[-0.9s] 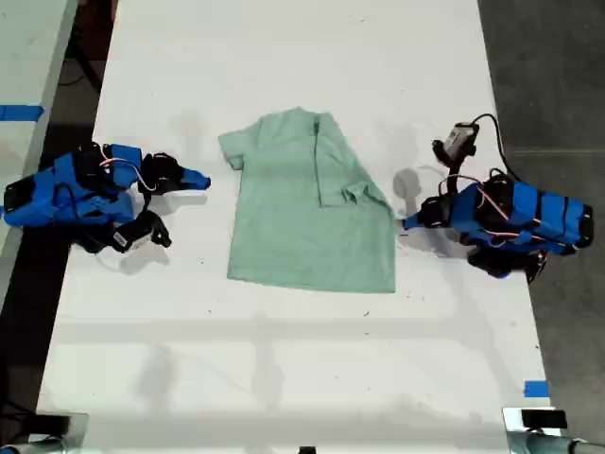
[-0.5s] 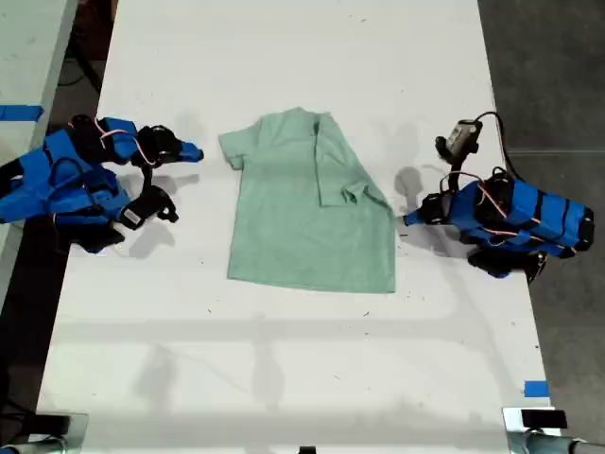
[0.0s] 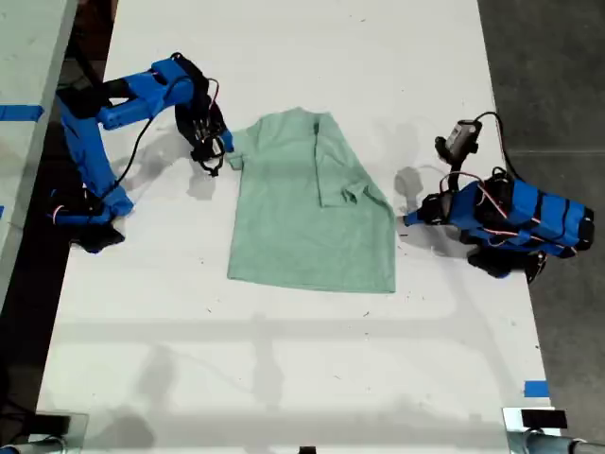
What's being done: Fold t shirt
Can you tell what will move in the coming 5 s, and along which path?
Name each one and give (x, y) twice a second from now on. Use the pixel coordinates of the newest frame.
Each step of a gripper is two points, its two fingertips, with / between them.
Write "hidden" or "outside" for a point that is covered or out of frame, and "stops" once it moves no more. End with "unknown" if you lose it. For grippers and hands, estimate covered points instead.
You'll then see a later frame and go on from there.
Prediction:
robot's left gripper: (207, 144)/(226, 144) (208, 138)/(224, 137) (219, 147)/(226, 147) (211, 153)/(211, 153) (251, 133)/(252, 133) (203, 142)/(213, 140) (206, 153)/(207, 153) (269, 150)/(269, 151) (288, 180)/(295, 181) (253, 155)/(253, 155) (204, 200)/(204, 200)

